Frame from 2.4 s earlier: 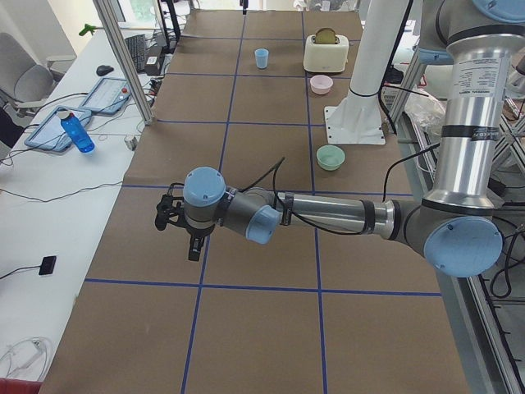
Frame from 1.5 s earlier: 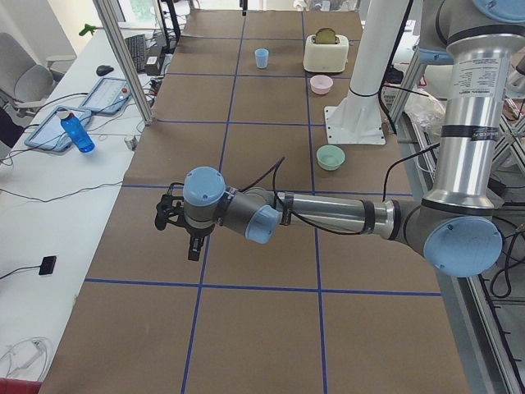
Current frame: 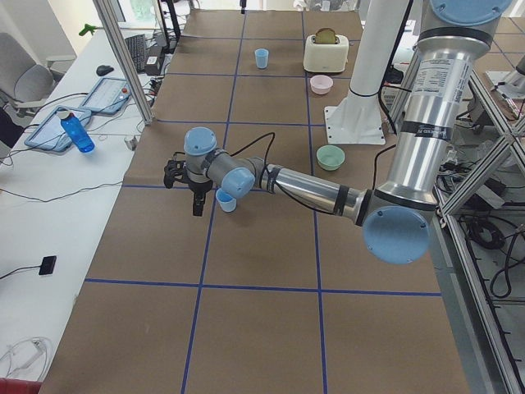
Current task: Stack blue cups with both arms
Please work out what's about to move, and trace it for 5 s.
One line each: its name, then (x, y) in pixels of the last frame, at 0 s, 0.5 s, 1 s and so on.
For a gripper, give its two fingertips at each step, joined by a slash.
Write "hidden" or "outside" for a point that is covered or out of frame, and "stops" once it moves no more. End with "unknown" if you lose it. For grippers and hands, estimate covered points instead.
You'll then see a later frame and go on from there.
light blue cup: (227, 199) (227, 199) (227, 199) (227, 200) (228, 200) (228, 200) (230, 198) (232, 180) (233, 150) (238, 131) (243, 123)
robot's left gripper: (199, 214)/(203, 192) (213, 207)/(217, 187) (222, 209)/(227, 190) (224, 214)/(229, 196) (225, 213)/(228, 202) (227, 210)/(228, 206) (228, 205)/(228, 204) (230, 187)/(230, 186) (228, 152)/(229, 151) (238, 134)/(238, 133) (246, 124)/(246, 123)
robot's right gripper: (243, 13)/(241, 6) (243, 13)/(242, 6) (243, 13)/(242, 6) (243, 13)/(242, 6) (243, 13)/(241, 6) (242, 13)/(241, 6) (242, 13)/(241, 6) (243, 14)/(242, 7) (247, 20)/(246, 14) (251, 35)/(250, 29) (258, 42)/(257, 35)

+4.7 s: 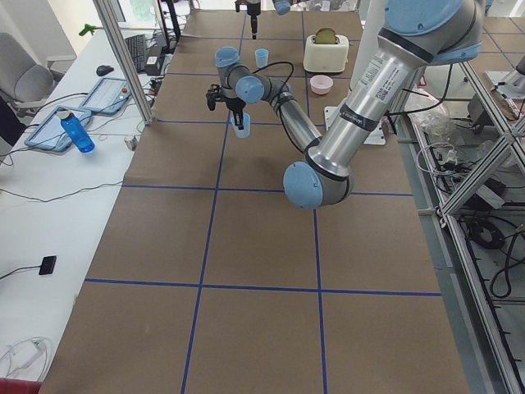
light blue cup: (241, 126) (244, 121) (246, 117) (249, 113) (250, 113) (252, 113) (253, 112) (254, 112) (257, 114) stops
light blue cup: (262, 58) (262, 58) (262, 58) (262, 58) (260, 57) (259, 56) (255, 53) (248, 50) stops
robot's left gripper: (241, 129)/(241, 129) (249, 120)/(249, 120) (250, 116)/(250, 116) (250, 116)/(250, 116) (250, 116)/(249, 116) (253, 116)/(253, 116) (254, 115)/(254, 114) (256, 115)/(256, 115) (259, 117)/(259, 117) stops
robot's right gripper: (254, 39)/(254, 32) (260, 45)/(259, 38) (263, 51)/(261, 44) (264, 54)/(262, 47) (263, 54)/(263, 52) (262, 52)/(261, 52) (253, 48)/(253, 48) (247, 44)/(247, 44) stops

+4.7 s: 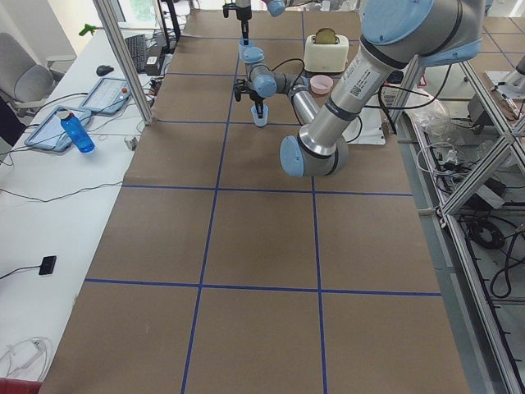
light blue cup: (246, 49) (246, 49) (247, 53) (250, 63) (253, 72) (256, 81) (258, 89) (261, 97) (259, 96) (259, 98) (261, 101)
robot's left gripper: (261, 118)/(261, 118) (261, 118)/(261, 117) (260, 119)/(259, 109) (248, 124)/(248, 108) (236, 142)/(240, 125) (231, 164)/(238, 147) (232, 174)/(240, 156) stops
robot's right gripper: (246, 44)/(246, 44) (246, 44)/(246, 44) (245, 44)/(245, 44) (245, 51)/(245, 51) (252, 64)/(252, 64) (263, 80)/(263, 79) (265, 87)/(265, 86) (263, 91)/(263, 90) (260, 91)/(261, 90) (260, 93)/(260, 93) (262, 95)/(262, 94)

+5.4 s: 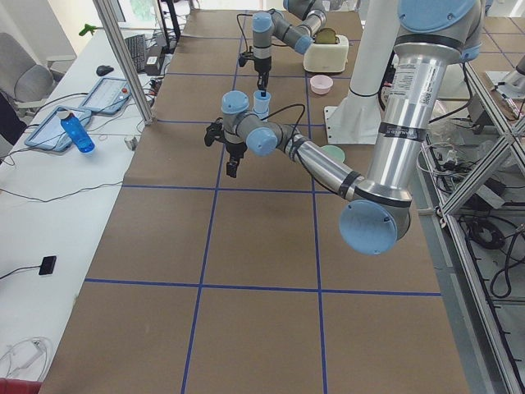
robot's left gripper: (233, 176)/(241, 159) (233, 176)/(241, 159) (234, 176)/(241, 158) (234, 176)/(241, 158) (233, 175)/(241, 157) (226, 178)/(234, 160) (209, 203)/(221, 184) (202, 221)/(214, 200) (202, 225)/(213, 203) stops
robot's right gripper: (263, 96)/(263, 95) (263, 96)/(263, 96) (262, 97)/(262, 96) (258, 100)/(261, 93) (247, 90)/(251, 82) (231, 59)/(232, 52) (224, 33)/(223, 26) (224, 18)/(223, 11) (229, 12)/(229, 5) stops

